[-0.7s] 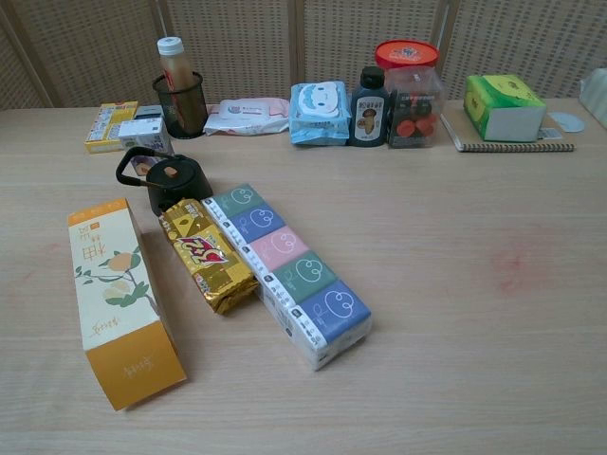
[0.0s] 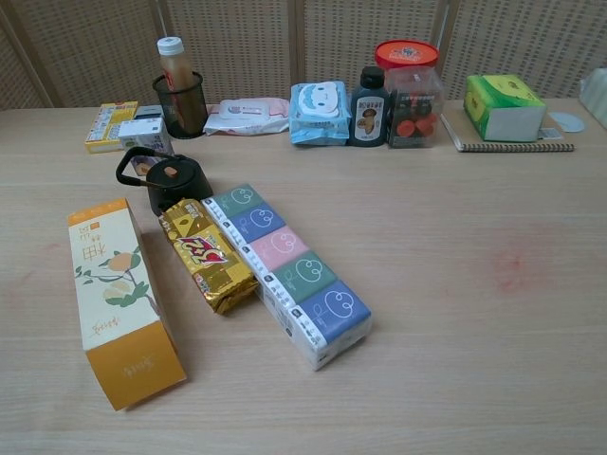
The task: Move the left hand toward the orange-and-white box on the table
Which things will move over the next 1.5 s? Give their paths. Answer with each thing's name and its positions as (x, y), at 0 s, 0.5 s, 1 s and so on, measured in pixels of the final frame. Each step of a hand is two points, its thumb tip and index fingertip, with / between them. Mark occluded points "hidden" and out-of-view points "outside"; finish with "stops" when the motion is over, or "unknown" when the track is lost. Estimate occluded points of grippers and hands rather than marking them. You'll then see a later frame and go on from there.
left robot hand: outside outside (47, 214)/(0, 186) (79, 245)/(0, 209)

